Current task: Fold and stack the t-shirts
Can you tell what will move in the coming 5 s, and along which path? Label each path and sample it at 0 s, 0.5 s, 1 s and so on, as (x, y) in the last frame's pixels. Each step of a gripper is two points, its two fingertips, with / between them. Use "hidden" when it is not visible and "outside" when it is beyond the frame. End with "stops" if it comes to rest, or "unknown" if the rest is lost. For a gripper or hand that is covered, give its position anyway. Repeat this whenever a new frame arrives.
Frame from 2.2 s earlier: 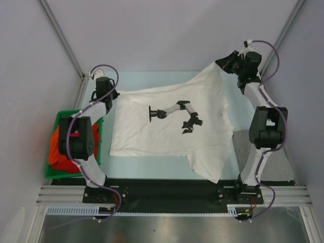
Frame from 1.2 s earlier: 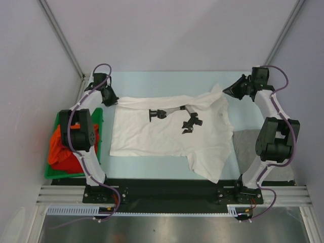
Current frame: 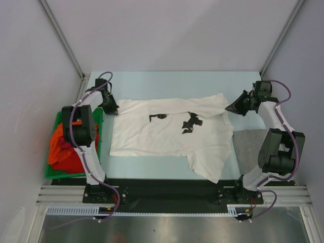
robot's left gripper: (117, 114)/(117, 114) (116, 114)/(116, 114) (116, 115)/(116, 115) (116, 115)/(116, 115) (116, 115)/(116, 115) (116, 115)/(116, 115) (116, 115)/(116, 115) (114, 104)/(119, 102) (115, 103)/(121, 99) (117, 102)/(121, 100) (119, 101)/(119, 101)
robot's right gripper: (227, 109)/(227, 109) (227, 114)/(227, 114) (225, 122)/(225, 122) (225, 122)/(225, 122) (223, 128)/(223, 128) (223, 133)/(223, 133) (217, 136)/(219, 138) (224, 90)/(231, 96) (223, 92)/(230, 98) (222, 94)/(229, 100) (222, 95)/(226, 99)

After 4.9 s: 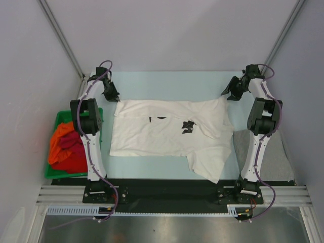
white printed t-shirt: (177, 132) (177, 132) (177, 129) (178, 121) stops
robot's left gripper: (119, 101)/(119, 101) (119, 101)/(119, 101) (116, 100)/(116, 100) (115, 94)/(115, 94) (108, 97)/(112, 93) (110, 101)/(119, 97) (117, 113)/(124, 109) (129, 111)/(135, 108) (130, 111)/(136, 108) (130, 113)/(135, 110) (127, 112)/(132, 109)
robot's right gripper: (222, 95)/(227, 99) (222, 99)/(223, 99) (228, 97)/(228, 97) (227, 85)/(227, 85) (230, 81)/(233, 84) (231, 87)/(239, 95) (214, 108)/(220, 115) (215, 111)/(219, 117) (196, 117)/(205, 120) (190, 116)/(201, 119) (197, 99)/(209, 102)

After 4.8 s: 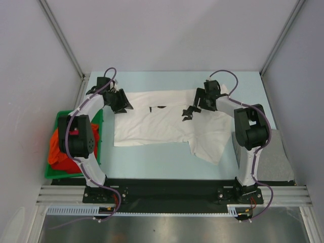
robot's left gripper: (127, 111)/(133, 108) (127, 114)/(133, 111) (128, 114)/(134, 111) (127, 114)/(133, 111) (127, 114)/(133, 111) (127, 114)/(133, 111) (129, 114)/(134, 111) (130, 114)/(135, 111) (131, 106)/(135, 102) (140, 107)/(144, 103) (173, 115)/(178, 112)
robot's right gripper: (195, 105)/(206, 108) (196, 105)/(206, 108) (200, 101)/(207, 105) (199, 105)/(205, 109) (199, 105)/(199, 105) (198, 107)/(198, 107) (191, 110)/(194, 116) (216, 108)/(222, 113) (219, 96)/(226, 102) (220, 89)/(225, 93) (215, 103)/(221, 109)

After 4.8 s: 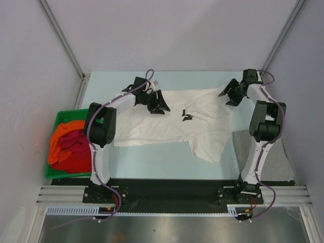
robot's left gripper: (165, 113)/(170, 110) (179, 119)/(184, 115) (185, 115)/(190, 111) (186, 114)/(189, 112) (186, 112)/(187, 112) (186, 116)/(187, 116) (164, 106)/(171, 104) (129, 105)/(134, 101) (126, 110)/(131, 106) (123, 109)/(128, 106) (118, 109)/(126, 105)
robot's right gripper: (219, 96)/(226, 103) (213, 114)/(217, 119) (211, 116)/(216, 122) (211, 117)/(214, 122) (213, 118)/(213, 118) (214, 125)/(214, 125) (221, 90)/(229, 98) (221, 89)/(226, 94) (223, 91)/(223, 91) (224, 86)/(224, 86) (229, 79)/(234, 86)

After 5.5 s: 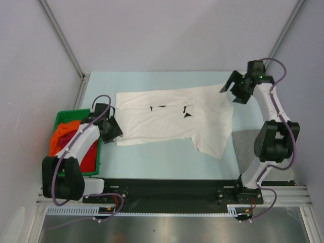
white printed t-shirt: (179, 117) (179, 117) (179, 117) (179, 117) (179, 117) (179, 117) (179, 117) (179, 117) (178, 116) (175, 109) (175, 107)
robot's left gripper: (113, 140)/(121, 135) (115, 148)/(120, 144) (117, 145)/(119, 143) (119, 143)/(119, 143) (120, 143)/(120, 143) (120, 142)/(120, 142) (119, 141)/(119, 141) (118, 143)/(118, 143) (118, 133)/(118, 133) (121, 117)/(121, 117) (118, 114)/(118, 114)
robot's right gripper: (222, 92)/(234, 101) (210, 130)/(223, 137) (210, 140)/(223, 147) (213, 147)/(222, 153) (218, 149)/(224, 153) (219, 151)/(223, 154) (222, 151)/(222, 151) (227, 152)/(227, 152) (226, 130)/(226, 130) (221, 104)/(221, 104) (220, 95)/(220, 95)

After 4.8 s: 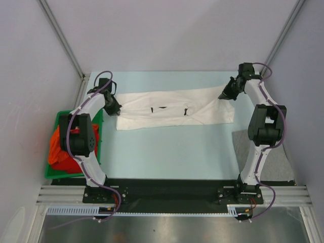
robot's left gripper: (118, 114)/(118, 114) (118, 112)/(118, 112) (116, 112)/(116, 112) (117, 109)/(117, 109) (117, 110)/(117, 110) (113, 108)/(122, 104) (137, 119)/(142, 117) (137, 114)/(143, 112) (130, 108)/(135, 106) (126, 110)/(134, 107) (127, 122)/(135, 119)
robot's right gripper: (220, 98)/(220, 98) (219, 94)/(219, 94) (219, 91)/(219, 91) (220, 95)/(220, 95) (220, 95)/(220, 95) (223, 92)/(233, 99) (187, 105)/(192, 106) (184, 110)/(185, 110) (181, 104)/(183, 105) (183, 103)/(194, 107) (217, 103)/(229, 111)

